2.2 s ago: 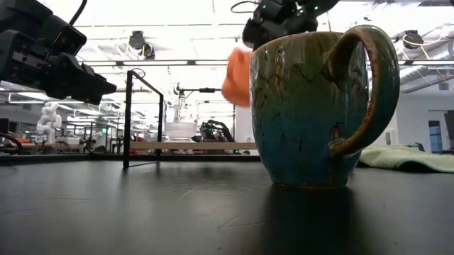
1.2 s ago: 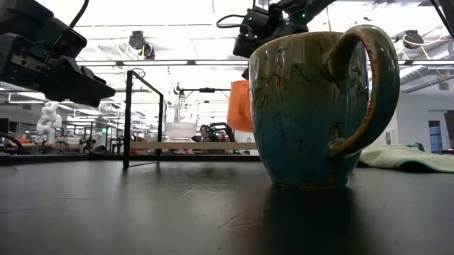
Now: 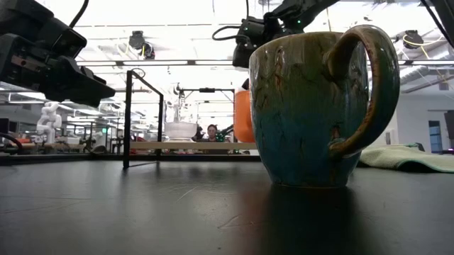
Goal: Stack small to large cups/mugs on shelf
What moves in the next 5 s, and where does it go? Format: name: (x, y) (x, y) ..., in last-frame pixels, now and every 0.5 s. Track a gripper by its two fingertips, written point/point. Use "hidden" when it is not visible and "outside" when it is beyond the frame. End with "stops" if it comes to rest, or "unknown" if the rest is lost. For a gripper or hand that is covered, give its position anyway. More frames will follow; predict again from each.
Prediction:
orange plastic mug: (256, 117) (253, 116) (253, 117) (253, 118) (250, 118) (250, 118) (250, 118) (250, 118) (247, 118) stops
right gripper: (251, 102)/(255, 103) (249, 101)/(253, 102) (249, 102)/(254, 103) (242, 96)/(254, 98) (236, 81)/(257, 84) (257, 83)/(274, 87) (276, 100)/(288, 102) (276, 107)/(285, 108) (270, 107)/(278, 108) (269, 105)/(277, 106) (282, 91)/(291, 93)

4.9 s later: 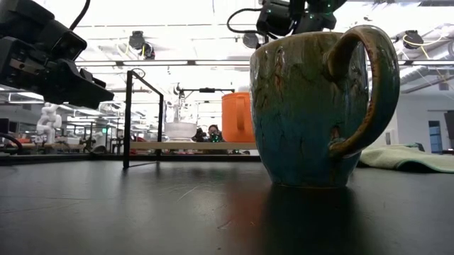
left gripper: (113, 96)/(96, 106) (113, 96)/(96, 106) (114, 94)/(97, 105) (118, 87)/(99, 101) (122, 77)/(101, 95) (122, 68)/(103, 90) (120, 66)/(103, 89) stops
right gripper: (282, 101)/(291, 103) (279, 51)/(292, 54) (322, 38)/(336, 47) (356, 42)/(370, 54) (370, 59)/(383, 71) (371, 57)/(385, 72) (368, 38)/(382, 60) (365, 20)/(379, 48) (351, 2)/(345, 27) (337, 0)/(320, 20) (312, 16)/(311, 30)

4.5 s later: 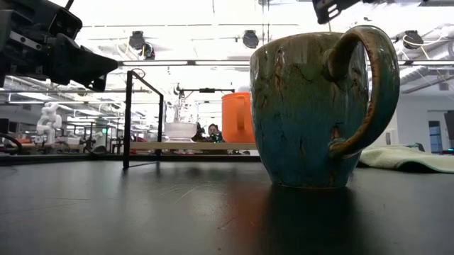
green-blue glazed ceramic mug: (316, 108) (316, 108) (316, 108) (316, 108) (316, 108) (316, 108) (316, 108) (317, 107) (320, 105) (323, 96) (329, 82)
left gripper: (118, 64)/(104, 89) (118, 66)/(103, 89) (119, 67)/(103, 90) (119, 70)/(103, 91) (119, 70)/(103, 91) (119, 72)/(103, 92) (118, 75)/(102, 94) (118, 75)/(102, 94) (118, 78)/(102, 95) (118, 81)/(101, 97) (117, 82)/(100, 97)
right gripper: (337, 0)/(320, 20) (312, 16)/(311, 30) (287, 31)/(303, 40) (283, 38)/(295, 43) (303, 42)/(291, 34) (311, 54)/(299, 42) (308, 70)/(299, 61) (304, 77)/(299, 72) (300, 76)/(298, 74) (304, 70)/(302, 68) (317, 57)/(315, 55)

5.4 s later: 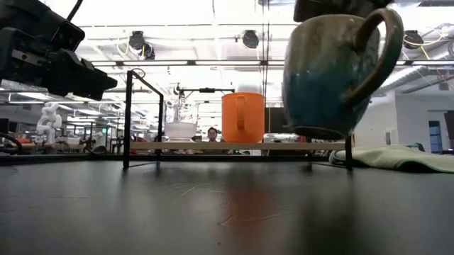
green-blue glazed ceramic mug: (336, 76) (348, 85) (340, 77) (326, 71) (312, 65) (305, 68) (303, 75) (298, 86) (297, 101) stops
left gripper: (117, 83)/(100, 98) (118, 83)/(101, 97) (118, 83)/(101, 97) (118, 83)/(101, 97) (118, 83)/(101, 97) (118, 83)/(101, 97) (118, 83)/(102, 94) (119, 76)/(104, 88) stops
right gripper: (330, 52)/(328, 50) (348, 63)/(346, 61) (345, 55)/(343, 52) (333, 51)/(331, 49) (321, 47)/(319, 45) (314, 52)/(312, 51) (310, 62)/(308, 60) (305, 74)/(303, 72) (301, 89)/(299, 87) stops

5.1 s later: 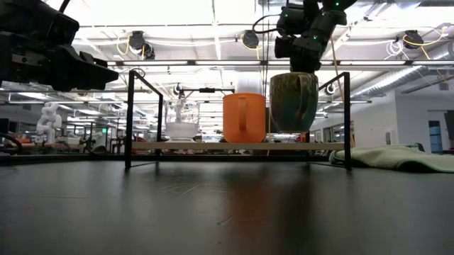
green-blue glazed ceramic mug: (294, 102) (292, 112) (291, 114) stops
left gripper: (118, 75)/(104, 88) (118, 77)/(104, 88) (118, 79)/(103, 89) (117, 80)/(103, 90) (117, 82)/(103, 92) (117, 82)/(103, 92) (117, 82)/(103, 92) (117, 81)/(103, 91) (120, 68)/(104, 85) (122, 45)/(107, 70) (131, 18)/(111, 43)
right gripper: (298, 91)/(296, 89) (295, 100)/(293, 99) (293, 102)/(291, 101) (293, 103)/(291, 101) (291, 103)/(289, 101) (293, 103)/(285, 101) (295, 101)/(283, 98) (297, 76)/(282, 85) (320, 47)/(294, 53) (340, 28)/(315, 24) (368, 35)/(344, 26)

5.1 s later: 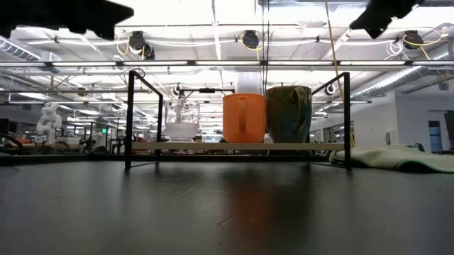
left gripper: (133, 12)/(112, 38) (120, 2)/(99, 31) (115, 7)/(94, 34) (113, 10)/(94, 37) (105, 19)/(86, 47) (92, 28)/(79, 54) (82, 30)/(77, 54) (87, 43)/(81, 64) (94, 65)/(88, 70) (97, 71)/(94, 71) (95, 54)/(94, 74)
right gripper: (374, 37)/(350, 27) (391, 49)/(367, 34) (394, 52)/(370, 33) (394, 52)/(370, 33) (394, 52)/(370, 33) (392, 51)/(373, 30) (385, 56)/(371, 24) (375, 72)/(361, 41) (369, 83)/(355, 57) stops

